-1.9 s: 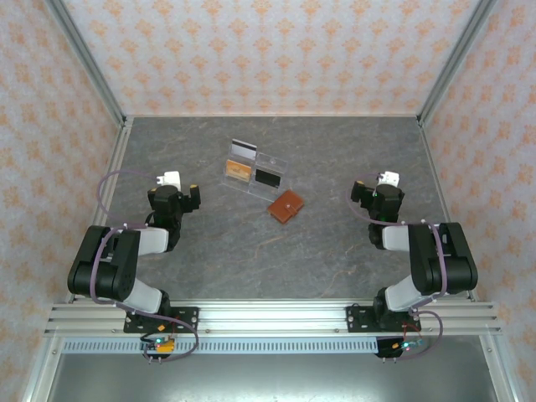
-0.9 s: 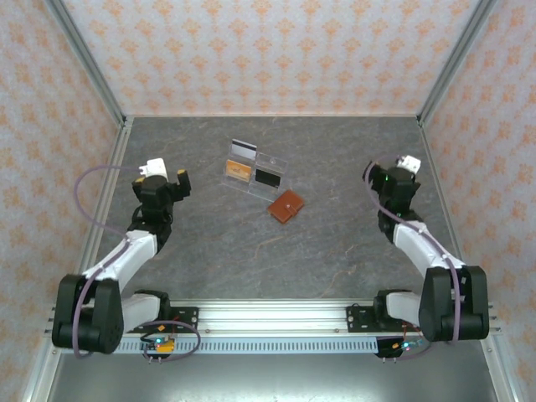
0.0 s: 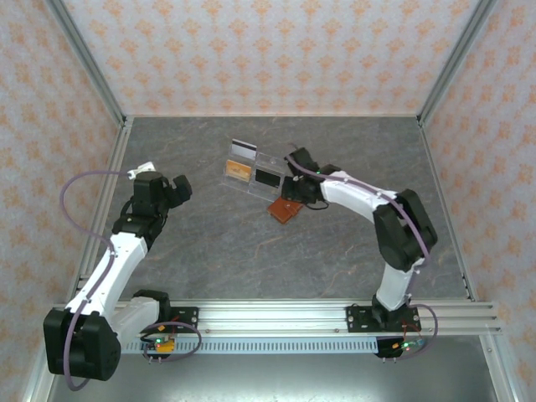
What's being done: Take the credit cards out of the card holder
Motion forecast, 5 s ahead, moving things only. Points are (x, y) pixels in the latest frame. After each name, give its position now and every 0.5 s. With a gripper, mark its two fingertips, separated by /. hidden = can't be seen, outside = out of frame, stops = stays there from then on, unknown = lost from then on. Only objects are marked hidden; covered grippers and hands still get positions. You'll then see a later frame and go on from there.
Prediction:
brown leather card holder: (286, 206) (286, 206) (292, 208) (296, 214) (288, 224) (286, 228) (285, 228) (286, 227) stops
robot's left gripper: (151, 194)/(180, 182) (156, 196)/(185, 184) (169, 195)/(197, 185) (193, 203)/(219, 192) (227, 213)/(249, 205) (250, 222)/(264, 216) (260, 226)/(270, 221) (267, 230)/(275, 225) (273, 229)/(280, 225) (276, 227)/(276, 227) (277, 225)/(277, 225)
robot's right gripper: (287, 194)/(294, 195) (269, 207)/(277, 208) (284, 219)/(296, 219) (293, 198)/(306, 201) (283, 216)/(295, 216) (283, 224)/(297, 223) (284, 226)/(294, 226) (288, 225)/(291, 225) (288, 224)/(288, 224) (291, 222)/(291, 222) (303, 217)/(303, 217)

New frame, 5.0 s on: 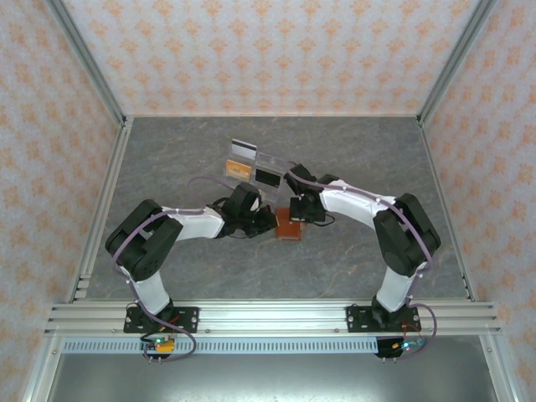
brown leather card holder: (289, 224) (285, 224) (281, 224) (267, 223) (251, 226) (250, 227) (256, 224) (259, 224) stops
robot's left gripper: (277, 225)/(277, 225) (271, 226)/(273, 226) (249, 222)/(268, 214) (217, 203)/(241, 189) (209, 208)/(233, 195) (218, 211)/(236, 202) (235, 223)/(252, 216) (240, 219)/(255, 213) (263, 219)/(271, 215) (269, 221)/(280, 215) (271, 221)/(272, 220)
robot's right gripper: (302, 217)/(302, 217) (303, 218)/(311, 219) (301, 219)/(301, 219) (272, 208)/(272, 208) (259, 209)/(259, 209) (270, 205)/(270, 205) (293, 215)/(293, 215) (293, 217)/(293, 217) (293, 217)/(293, 217) (291, 213)/(299, 214) (287, 215)/(287, 215)

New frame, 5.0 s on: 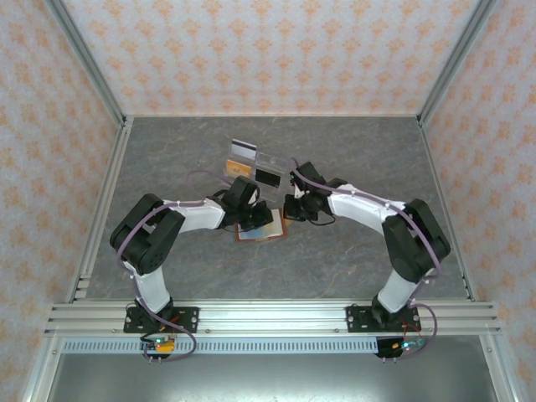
robot's left gripper: (271, 221)/(272, 220) (269, 221)/(269, 221) (242, 217)/(253, 213) (237, 226)/(248, 222) (247, 222)/(255, 218) (259, 216)/(268, 211) (269, 218)/(278, 214) (270, 219)/(283, 213) (259, 214)/(265, 212) (242, 218)/(247, 216) (245, 221)/(247, 221)
robot's right gripper: (287, 215)/(287, 215) (282, 222)/(283, 222) (280, 222)/(282, 222) (280, 221)/(281, 222) (280, 221)/(281, 222) (282, 222)/(283, 222) (289, 214)/(293, 215) (288, 211)/(291, 212) (282, 213)/(284, 214) (262, 219)/(268, 221) (263, 220)/(265, 221)

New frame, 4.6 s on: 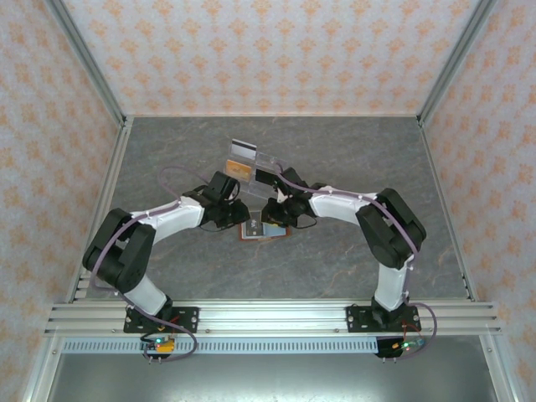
robot's left gripper: (242, 219)/(247, 217) (245, 222)/(247, 221) (246, 221)/(246, 221) (246, 221)/(247, 221) (246, 221)/(247, 220) (243, 223)/(246, 222) (250, 223)/(250, 222) stops

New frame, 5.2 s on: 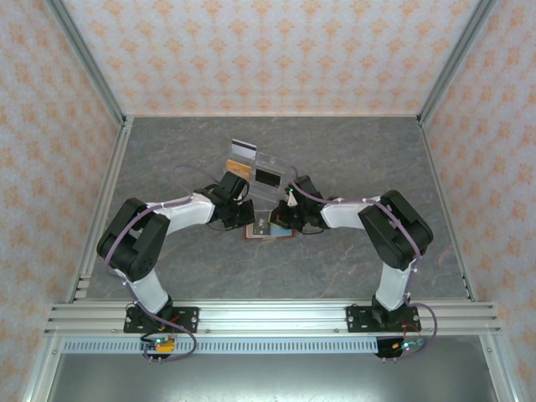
black credit card: (262, 223) (267, 223) (267, 223) (266, 223) (264, 221) (281, 214) (277, 183) (274, 171) (273, 168) (275, 164) (265, 162)
robot's left gripper: (252, 221)/(252, 221) (252, 221)/(252, 220) (256, 217)/(258, 217) (256, 221)/(256, 221) (255, 220)/(256, 220) (250, 214)/(261, 210) (256, 188)/(270, 178) (269, 171)/(272, 168) (269, 165)/(269, 165) (243, 179)/(257, 169) (190, 197)/(218, 188)
robot's right gripper: (271, 221)/(271, 221) (276, 219)/(276, 220) (275, 220)/(277, 221) (272, 220)/(275, 221) (272, 219)/(272, 219) (287, 210)/(287, 210) (286, 181)/(286, 181) (282, 167)/(282, 167) (275, 162)/(276, 164) (278, 160)/(278, 160) (266, 157)/(266, 157)

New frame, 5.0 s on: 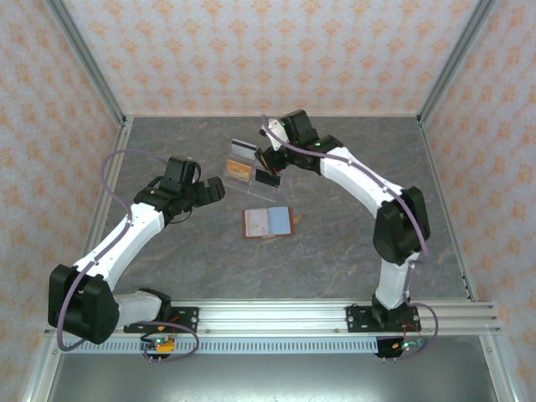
black credit card: (265, 162) (267, 170) (268, 177) (267, 179) (267, 179) (267, 179) hidden (267, 179) stops
robot's left gripper: (189, 197)/(218, 188) (186, 203)/(216, 196) (192, 207)/(221, 200) (196, 208)/(224, 201) (196, 210)/(224, 201) (198, 219)/(224, 208) (207, 218)/(231, 205) (225, 220)/(243, 211) (247, 220)/(254, 216) (251, 221)/(258, 218) (251, 223)/(260, 218)
robot's right gripper: (266, 157)/(266, 157) (264, 166)/(264, 166) (265, 171)/(265, 171) (264, 173)/(267, 167) (267, 169)/(280, 161) (259, 213)/(275, 211) (260, 222)/(272, 221) (265, 222)/(272, 221) stops

